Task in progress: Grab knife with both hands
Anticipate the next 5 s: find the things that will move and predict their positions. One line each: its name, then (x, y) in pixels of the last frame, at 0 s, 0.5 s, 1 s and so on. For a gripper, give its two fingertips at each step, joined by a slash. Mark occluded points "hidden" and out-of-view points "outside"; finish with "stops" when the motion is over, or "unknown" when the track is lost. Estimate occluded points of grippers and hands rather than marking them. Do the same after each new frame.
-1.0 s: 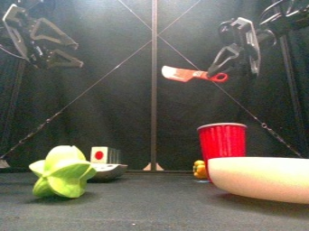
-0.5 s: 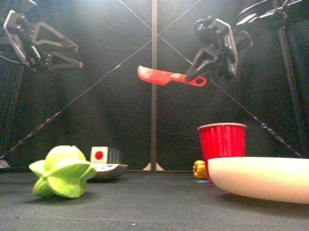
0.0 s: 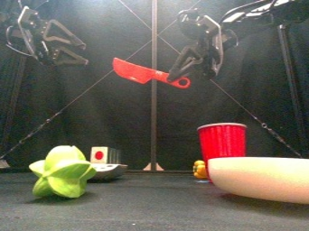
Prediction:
red plastic knife: (148, 74) (141, 67) (139, 66) (136, 65) (134, 65) (132, 65) (130, 66) (129, 67) (130, 71) (130, 75) (124, 87)
left gripper: (85, 46)/(87, 62) (95, 49)/(97, 61) (92, 44)/(97, 58) (92, 40)/(96, 51) (92, 37)/(95, 43) (93, 39)/(95, 47) (94, 41)/(95, 55) (98, 50)/(97, 55) (100, 56)/(98, 58) (98, 63)/(96, 64) (92, 73)/(90, 75)
right gripper: (168, 80)/(169, 81) (161, 76)/(163, 77) (159, 75)/(161, 77) (157, 75)/(159, 76) (155, 74)/(157, 76) (153, 75)/(155, 76) (151, 76)/(153, 77) (150, 77)/(152, 78) (149, 80)/(151, 81) (151, 82)/(153, 83) (147, 75)/(160, 87)

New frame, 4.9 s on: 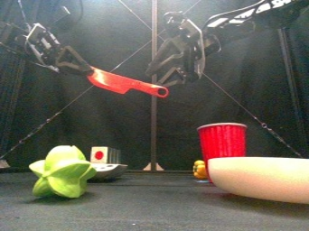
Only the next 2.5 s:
red plastic knife: (126, 83) (117, 98) (116, 95) (115, 88) (120, 101) (124, 108)
left gripper: (93, 71)/(91, 73) (89, 81)/(87, 82) (89, 77)/(87, 79) (85, 70)/(84, 72) (91, 88)/(89, 89) (95, 98)/(93, 99)
right gripper: (146, 74)/(158, 84) (151, 81)/(166, 96) (142, 96)/(151, 103) (144, 107)/(150, 106) (148, 113)/(152, 113) (150, 117)/(153, 117)

